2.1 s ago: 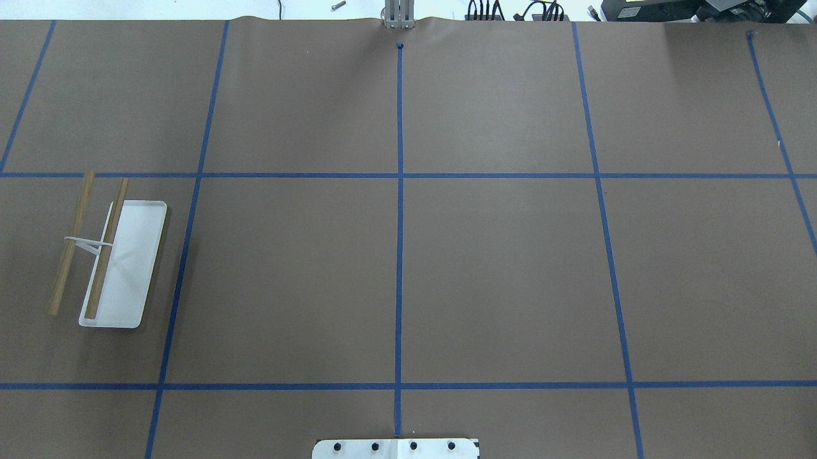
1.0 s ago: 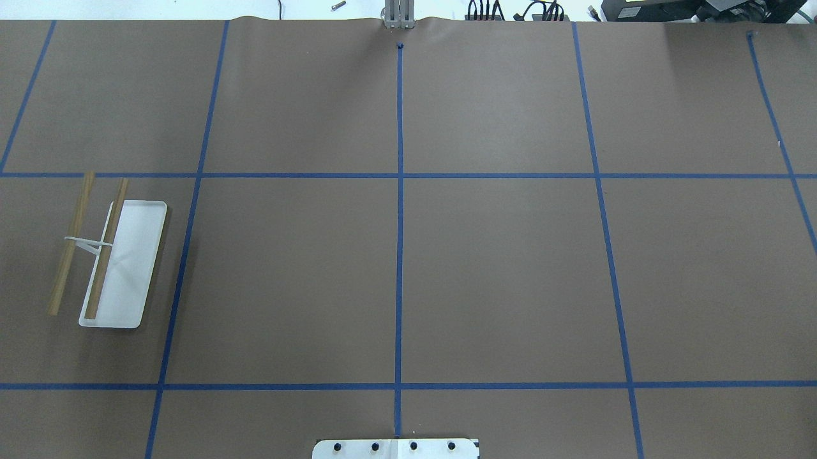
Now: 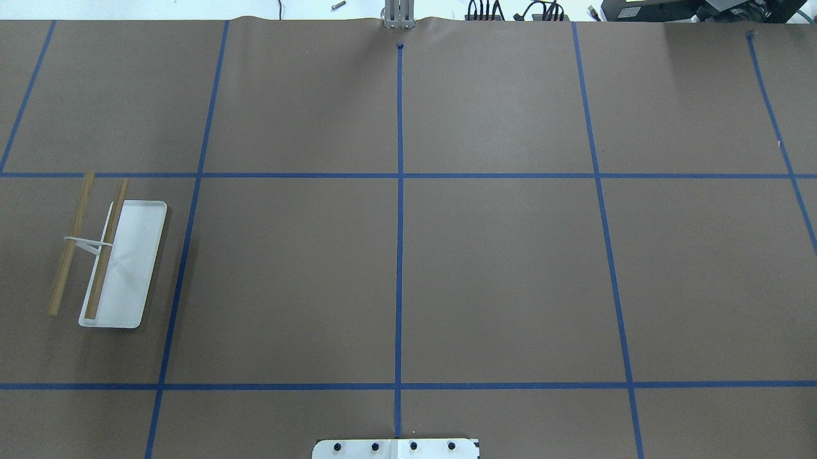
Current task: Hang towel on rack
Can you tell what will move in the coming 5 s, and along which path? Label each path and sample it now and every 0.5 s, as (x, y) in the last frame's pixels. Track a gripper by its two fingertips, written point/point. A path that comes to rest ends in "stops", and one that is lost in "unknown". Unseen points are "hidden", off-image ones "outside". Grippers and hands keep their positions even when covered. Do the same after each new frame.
blue towel: hidden hidden hidden hidden hidden (805, 121) (767, 127) (649, 181) (581, 213) (548, 231) (515, 249)
robot's left gripper: outside outside outside outside outside (21, 61)/(76, 53) (181, 97)/(229, 76) (273, 120)/(316, 88) (335, 144)/(376, 106) (396, 175)/(438, 134) (429, 167)/(471, 121)
robot's right gripper: outside outside outside outside outside outside (809, 75)/(810, 75) (678, 134)/(679, 133) (591, 172)/(593, 172) (545, 202)/(546, 202) (520, 214)/(522, 213)

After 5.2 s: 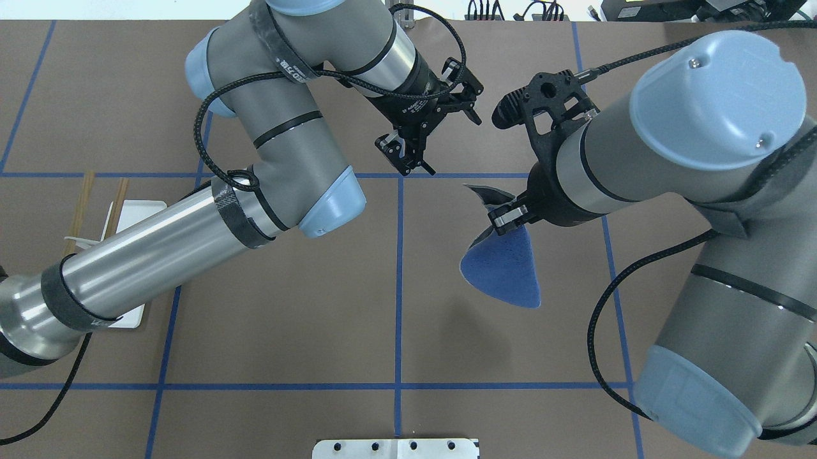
blue towel: (502, 256) (493, 256) (494, 252) (499, 249) (458, 233) (370, 198) (281, 163) (168, 191) (109, 220) (88, 233) (84, 241)
robot's left gripper: (433, 169)/(475, 124) (450, 195)/(493, 152) (459, 217)/(502, 176) (484, 203)/(499, 189) (485, 169)/(485, 168) (415, 131)/(415, 130) (285, 117)/(285, 116) (148, 154)/(149, 153) (39, 218)/(40, 217) (4, 239)/(5, 238) outside/(22, 214)
robot's right gripper: (511, 218)/(512, 218) (499, 220)/(500, 219) (502, 212)/(504, 211) (505, 209)/(506, 209) (493, 210)/(504, 207) (517, 222)/(570, 213) (625, 199)/(690, 194) (689, 170)/(752, 169) (700, 163)/(761, 164) (700, 156)/(760, 156) (705, 157)/(765, 157)

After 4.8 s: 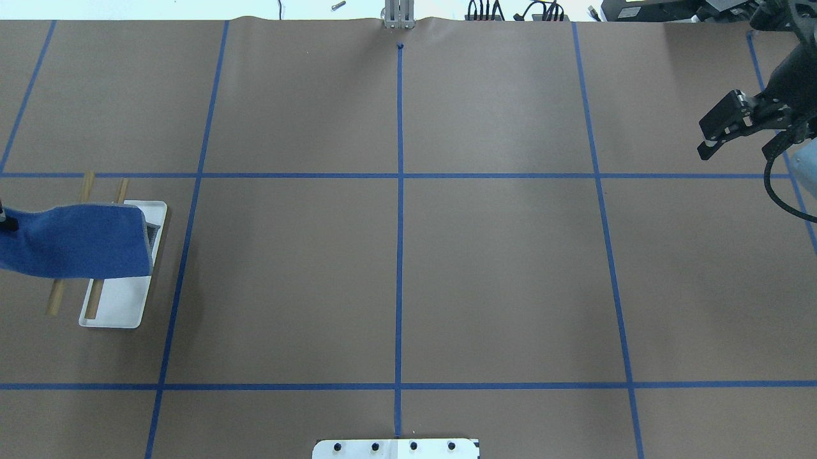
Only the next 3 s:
blue towel: (77, 241) (94, 242) stops
robot's left gripper: (8, 232)/(14, 229) outside/(23, 199) outside outside outside stops
robot's right gripper: (702, 156)/(762, 156) (713, 156)/(775, 157) (752, 161)/(814, 164) (816, 161)/outside outside outside outside

